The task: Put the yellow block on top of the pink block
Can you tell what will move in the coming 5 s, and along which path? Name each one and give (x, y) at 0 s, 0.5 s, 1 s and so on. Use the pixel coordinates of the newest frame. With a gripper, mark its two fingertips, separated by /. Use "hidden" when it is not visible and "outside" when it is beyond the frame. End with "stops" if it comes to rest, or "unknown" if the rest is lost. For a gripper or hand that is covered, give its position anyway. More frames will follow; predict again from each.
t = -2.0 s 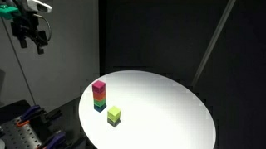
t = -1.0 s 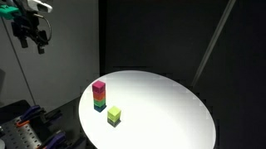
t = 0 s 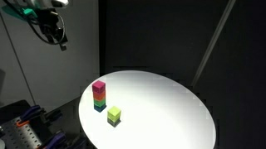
gripper: (64, 50)/(53, 45) (77, 54)/(70, 48) (86, 58)/(82, 51) (91, 59)/(87, 52) (99, 62)/(94, 55) (105, 70)/(99, 62) (113, 75)/(107, 67) (114, 76)/(107, 68) (114, 77)/(107, 69) (114, 80)/(109, 71) (121, 83)/(114, 74)

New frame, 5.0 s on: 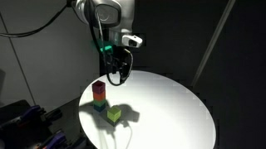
gripper: (121, 83)/(114, 74) (122, 88)/(115, 79) (125, 95)/(116, 86) (125, 101)/(115, 92) (123, 103)/(112, 94) (122, 103)/(112, 94) (121, 104)/(111, 96) (120, 107)/(110, 99) (122, 109)/(111, 100) (121, 111)/(111, 103) (121, 113)/(110, 105)

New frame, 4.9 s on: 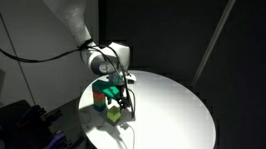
yellow block: (114, 113) (114, 113) (114, 113) (114, 113) (114, 114) (116, 114) (118, 111) (120, 105) (120, 98) (119, 91) (118, 85)
gripper: (121, 113)/(110, 104) (120, 114)/(109, 106) (121, 114)/(110, 107) (121, 116)/(110, 108) (120, 117)/(112, 111) (119, 116)/(113, 112) (122, 113)/(116, 109) (124, 106)/(118, 103) (124, 100)/(117, 96) (123, 94)/(116, 91) (122, 88)/(116, 85)

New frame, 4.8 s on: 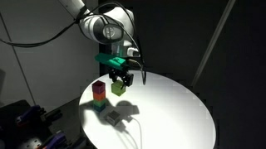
yellow block: (118, 88) (117, 81) (111, 79) (106, 78) (102, 77) (100, 77) (99, 77) stops
gripper: (122, 91)/(116, 87) (121, 83)/(114, 80) (115, 79)/(108, 77) (110, 78)/(103, 76) (106, 79)/(99, 77) (104, 79)/(97, 77) (103, 79)/(97, 76) (103, 78)/(96, 76) (102, 79)/(96, 77) (102, 80)/(96, 78) (105, 80)/(94, 76)

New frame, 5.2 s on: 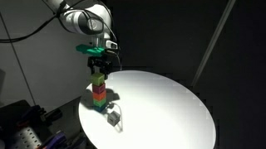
gripper: (105, 79)/(93, 75) (107, 79)/(95, 74) (107, 76)/(95, 71) (107, 75)/(94, 70) (107, 74)/(94, 69) (102, 71)/(91, 66) (99, 65)/(88, 61) (93, 61)/(82, 57) (86, 58)/(74, 53) (83, 57)/(71, 52) (83, 57)/(71, 53)

